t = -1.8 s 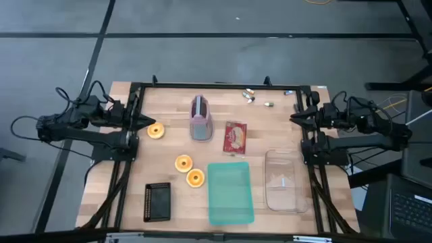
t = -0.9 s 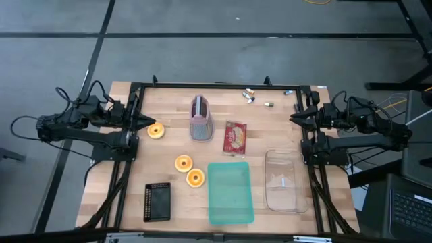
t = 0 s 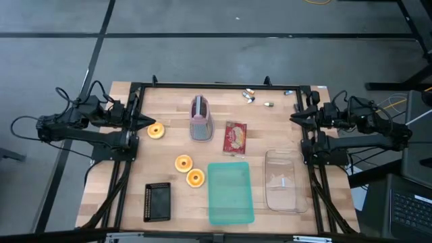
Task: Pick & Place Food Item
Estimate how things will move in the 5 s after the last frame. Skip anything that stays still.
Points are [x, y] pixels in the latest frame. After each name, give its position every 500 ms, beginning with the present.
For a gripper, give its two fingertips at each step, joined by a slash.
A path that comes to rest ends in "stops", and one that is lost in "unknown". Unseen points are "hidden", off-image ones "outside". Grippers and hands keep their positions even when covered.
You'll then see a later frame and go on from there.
robot's left gripper: [157, 122]/[157, 122] [156, 120]/[156, 121] [155, 118]/[155, 119] [154, 116]/[154, 116] [159, 108]/[159, 108] [170, 108]/[170, 111] [186, 130]/[187, 140] [186, 149]/[185, 159] [185, 151]/[184, 160] [185, 155]/[184, 164] [184, 155]/[184, 161]
robot's right gripper: [290, 118]/[290, 115] [281, 108]/[281, 105] [266, 109]/[266, 106] [262, 109]/[262, 106] [262, 109]/[262, 106] [260, 115]/[260, 111] [254, 122]/[256, 110] stops

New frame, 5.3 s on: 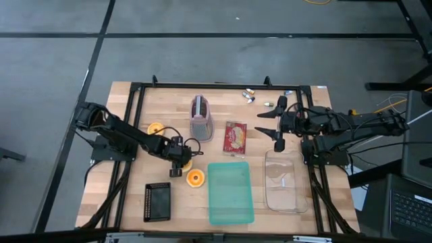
orange toy donut: [184, 163] [181, 157] [174, 156] [168, 171] [162, 186] [159, 195] stops
robot's left gripper: [184, 157]/[184, 164] [184, 152]/[184, 153] [177, 152]/[177, 152] [171, 169]/[171, 169] [157, 191]/[157, 191] [159, 190]/[158, 190] [159, 188]/[158, 193] [161, 182]/[160, 192] [156, 141]/[159, 148] [155, 137]/[158, 144] [157, 133]/[161, 139]
robot's right gripper: [255, 128]/[256, 116] [255, 127]/[256, 115] [255, 124]/[257, 113] [255, 120]/[258, 109] [256, 119]/[259, 107] [256, 118]/[259, 107] [256, 120]/[259, 108] [256, 120]/[259, 108] [256, 120]/[259, 108] [256, 120]/[259, 108] [256, 124]/[258, 112]

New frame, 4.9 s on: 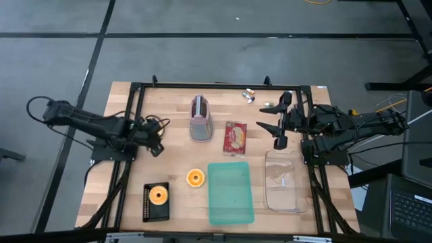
orange toy donut: [156, 130] [156, 130] [156, 130] [156, 130] [157, 133] hidden [163, 175] [160, 192] [159, 197] stops
robot's left gripper: [157, 134]/[162, 139] [156, 129]/[163, 136] [157, 128]/[164, 134] [159, 132]/[165, 138] [161, 136]/[163, 138] [168, 148]/[168, 148] [164, 182]/[164, 183] [159, 199]/[159, 199] [159, 200]/[160, 202] [158, 199]/[160, 208] [157, 191]/[159, 200]
robot's right gripper: [256, 123]/[258, 111] [257, 129]/[257, 116] stops

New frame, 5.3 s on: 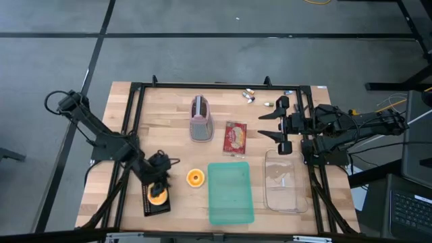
robot's left gripper: [171, 177]/[172, 186] [187, 162]/[188, 171] [193, 161]/[194, 170] [193, 162]/[195, 170] [194, 166]/[195, 174] [195, 167]/[196, 171] [195, 172]/[195, 172] [194, 162]/[196, 169] [192, 168]/[194, 175] [194, 173]/[194, 174] [188, 170]/[188, 171]

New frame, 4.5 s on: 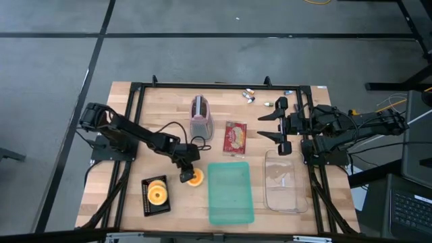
orange toy donut: [194, 177] [188, 175] [178, 180] [171, 186] [167, 197] [153, 204] [153, 200] [153, 200] [154, 200] [155, 200] [155, 204]
robot's left gripper: [194, 173]/[194, 174] [188, 170]/[188, 171] [170, 166]/[170, 166] [169, 182]/[170, 182] [166, 191]/[166, 191] [146, 196]/[146, 196] [151, 191]/[151, 191] [152, 194]/[152, 194] [152, 191]/[153, 193] [146, 182]/[149, 191] [161, 162]/[165, 172]

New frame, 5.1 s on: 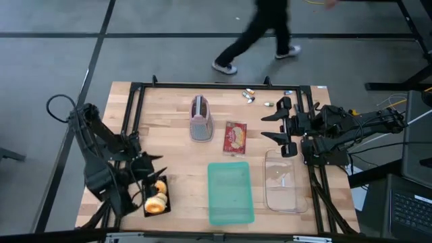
robot's left gripper: [163, 156]/[167, 166] [187, 140]/[191, 148] [217, 138]/[220, 146] [223, 141]/[226, 149] [224, 138]/[228, 145] [229, 145]/[232, 153] [221, 150]/[226, 154] [217, 150]/[224, 153] [218, 150]/[224, 152] [219, 148]/[225, 150] [226, 150]/[232, 152]
robot's right gripper: [261, 133]/[260, 119] [256, 123]/[258, 110] [254, 114]/[259, 103] [252, 118]/[257, 110] [250, 120]/[256, 111] [249, 121]/[255, 113] [249, 122]/[254, 113] [248, 123]/[253, 114] [248, 126]/[252, 117] stops

